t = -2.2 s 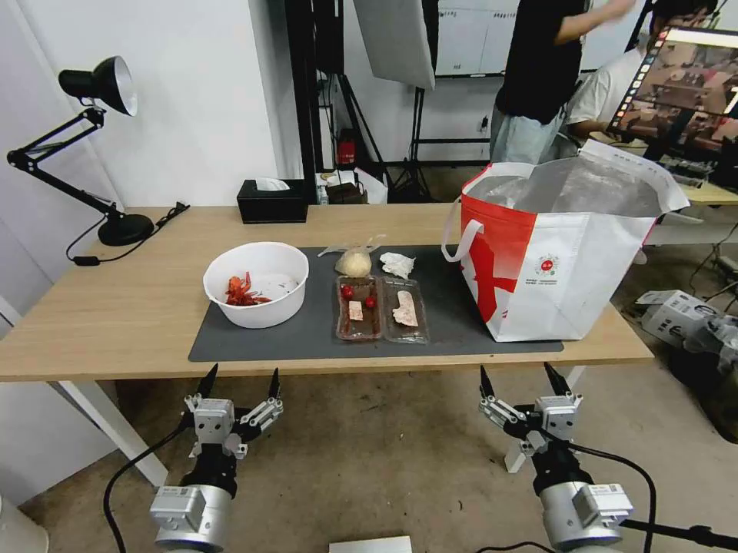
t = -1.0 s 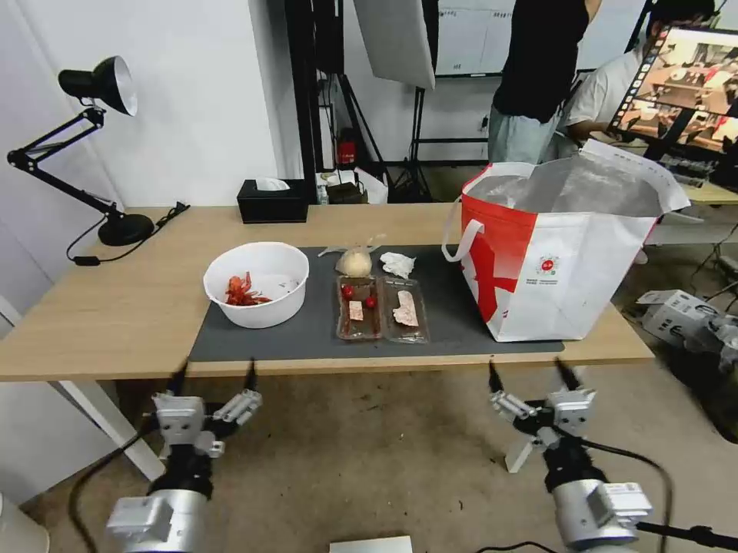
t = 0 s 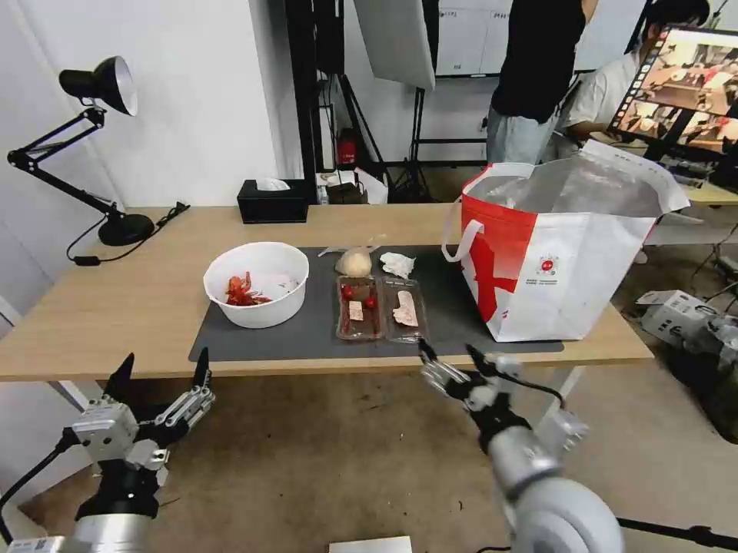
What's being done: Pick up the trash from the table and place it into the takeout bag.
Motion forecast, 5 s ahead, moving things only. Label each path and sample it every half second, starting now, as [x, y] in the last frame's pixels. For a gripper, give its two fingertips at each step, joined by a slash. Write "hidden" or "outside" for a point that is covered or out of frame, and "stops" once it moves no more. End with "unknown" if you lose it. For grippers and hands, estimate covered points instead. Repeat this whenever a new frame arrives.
clear plastic clamshell box: [382, 309] [382, 309] [382, 309] [382, 309] [382, 309] [382, 308] [383, 306] [373, 299] [361, 293] [349, 295] [346, 298]
robot's left gripper: [134, 358]/[208, 350] [128, 365]/[203, 357] [121, 364]/[198, 357] [120, 362]/[197, 355] [121, 362]/[197, 356] [121, 362]/[197, 355] [117, 361]/[195, 354] [114, 361]/[193, 354] [113, 362]/[193, 355] [118, 362]/[198, 356] [123, 361]/[201, 355]
robot's right gripper: [479, 351]/[430, 345] [420, 335]/[386, 311] [387, 343]/[365, 305] [378, 347]/[362, 305] [383, 343]/[369, 301] [389, 344]/[377, 301] [391, 336]/[380, 293] [388, 326]/[364, 291] [381, 316]/[340, 303] [370, 312]/[327, 310] [378, 284]/[339, 284]

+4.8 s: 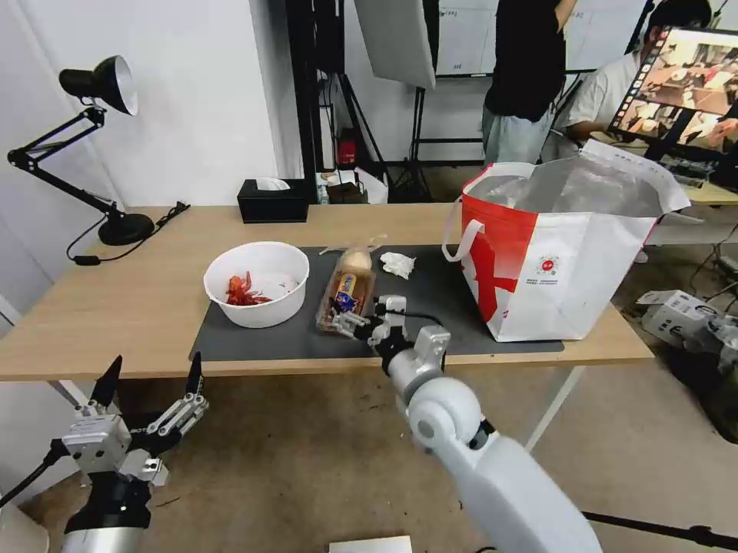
robot's left gripper: [120, 361]/[199, 356] [155, 364]/[225, 356] [242, 355]/[295, 349] [278, 329]/[325, 325] [299, 319]/[343, 316] [313, 317]/[353, 308] [310, 313]/[350, 304] [320, 312]/[360, 303] [333, 309]/[353, 305] [347, 310]/[347, 310] [341, 311]/[342, 311]
robot's right gripper: [374, 301]/[330, 301] [369, 265]/[347, 268] [350, 279]/[350, 279] [350, 285]/[350, 285] [350, 282]/[349, 282] [353, 286]/[353, 286] [353, 285]/[353, 285] [355, 284]/[355, 284] [354, 284]/[353, 284] [354, 279]/[354, 279] [363, 271]/[356, 272]

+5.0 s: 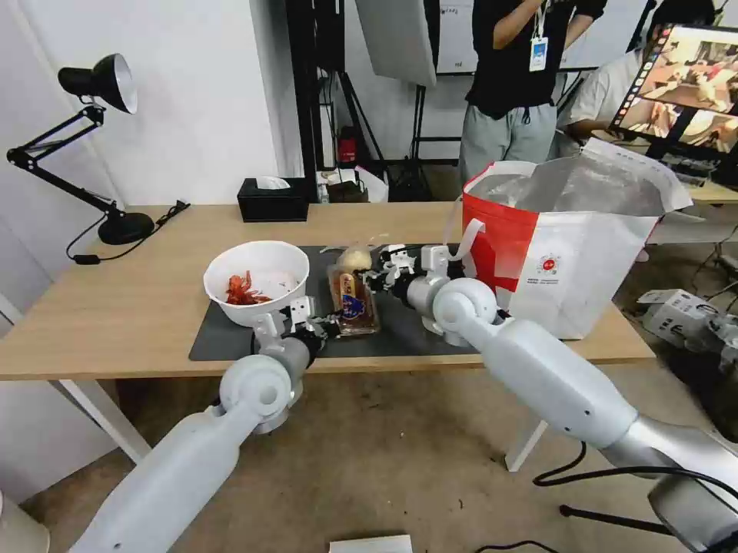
clear plastic clamshell box: [353, 301] [332, 295] [329, 274] [374, 232] [462, 181] [521, 139] [569, 136] [565, 158] hidden hidden hidden
robot's left gripper: [341, 311]/[342, 311] [321, 307]/[322, 306] [313, 284]/[313, 284] [349, 246]/[349, 246] [441, 197]/[441, 197] [510, 146]/[510, 145] [552, 156]/[553, 156] [539, 174]/[553, 178] [468, 139]/[518, 135] [263, 179]/[319, 173] [158, 292]/[227, 292]
robot's right gripper: [363, 271]/[356, 272] [411, 259]/[381, 267] [463, 309]/[418, 333] [498, 350]/[448, 373] [519, 359]/[466, 380] [509, 366]/[455, 383] [505, 365]/[450, 381] [505, 361]/[450, 375] [515, 350]/[459, 362] [529, 332]/[472, 342] [563, 325]/[501, 332]

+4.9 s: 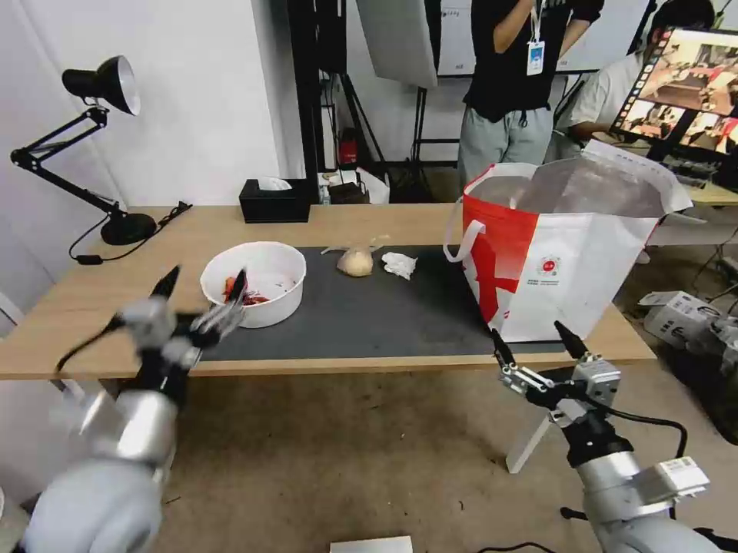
robot's left gripper: [174, 273]/[241, 274] [137, 350]/[207, 350] [177, 362]/[237, 359] [179, 362]/[241, 358] [162, 366]/[228, 359] [163, 358]/[230, 351] [160, 359]/[229, 350] [159, 359]/[229, 349] [156, 356]/[227, 346] stops
robot's right gripper: [556, 324]/[496, 331] [577, 334]/[514, 340] [580, 339]/[519, 343] [578, 337]/[517, 341] [569, 330]/[509, 335] [514, 304]/[465, 310] [437, 253]/[396, 260] [419, 249]/[381, 250] [415, 257]/[384, 255] [407, 261]/[397, 260] [404, 265]/[404, 265]

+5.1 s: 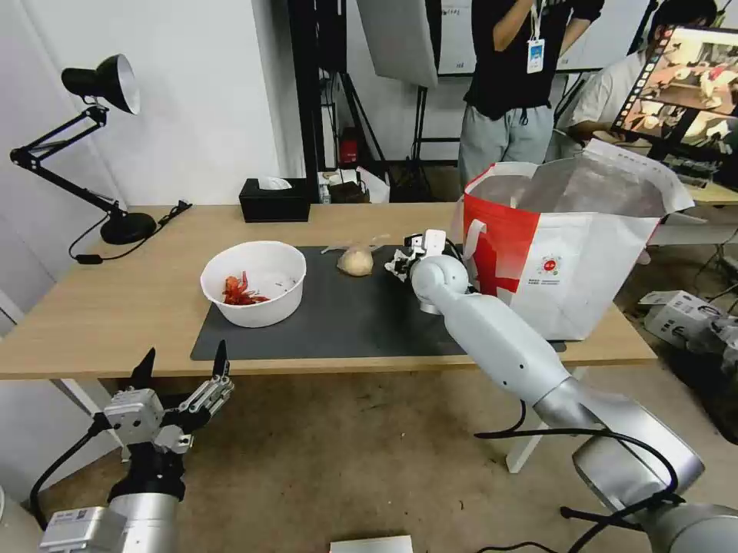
crumpled white tissue: [399, 264] [400, 256] [376, 207] [413, 134] [553, 134] [568, 202] hidden hidden hidden hidden hidden
robot's right gripper: [405, 263]/[405, 263] [405, 245]/[405, 245] [381, 197]/[381, 197] [427, 118]/[427, 118] [576, 113]/[575, 113] [587, 177]/[573, 175] [595, 182]/[544, 181] [592, 270]/[529, 274] [585, 326]/[519, 334] [585, 334]/[520, 338] [557, 323]/[497, 327]

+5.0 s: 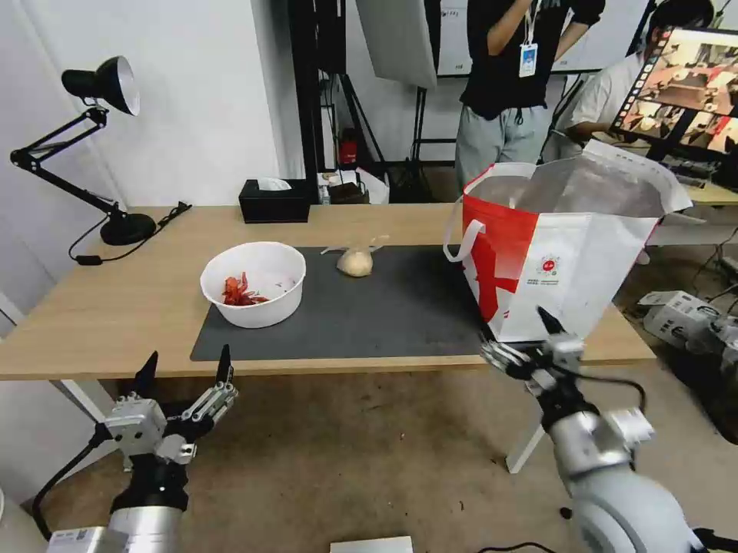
bun in clear plastic bag: [355, 260] [355, 260] [355, 260] [356, 258] [357, 257] [359, 255] [382, 180] [456, 129] [560, 182] [567, 206] hidden
robot's left gripper: [158, 353]/[229, 344] [152, 368]/[225, 358] [140, 379]/[214, 366] [136, 379]/[210, 365] [132, 377]/[208, 363] [135, 375]/[210, 361] [141, 370]/[215, 358] [149, 358]/[220, 346] [151, 349]/[222, 338] [158, 354]/[228, 343] [162, 353]/[232, 345]
robot's right gripper: [557, 323]/[497, 327] [475, 271]/[429, 280] [399, 242]/[360, 249] [378, 248]/[342, 254] [364, 254]/[341, 257] [364, 252]/[359, 253] [361, 216]/[361, 216] [469, 101]/[469, 101] [570, 189]/[569, 189] [592, 196]/[562, 195] [623, 176]/[561, 176]

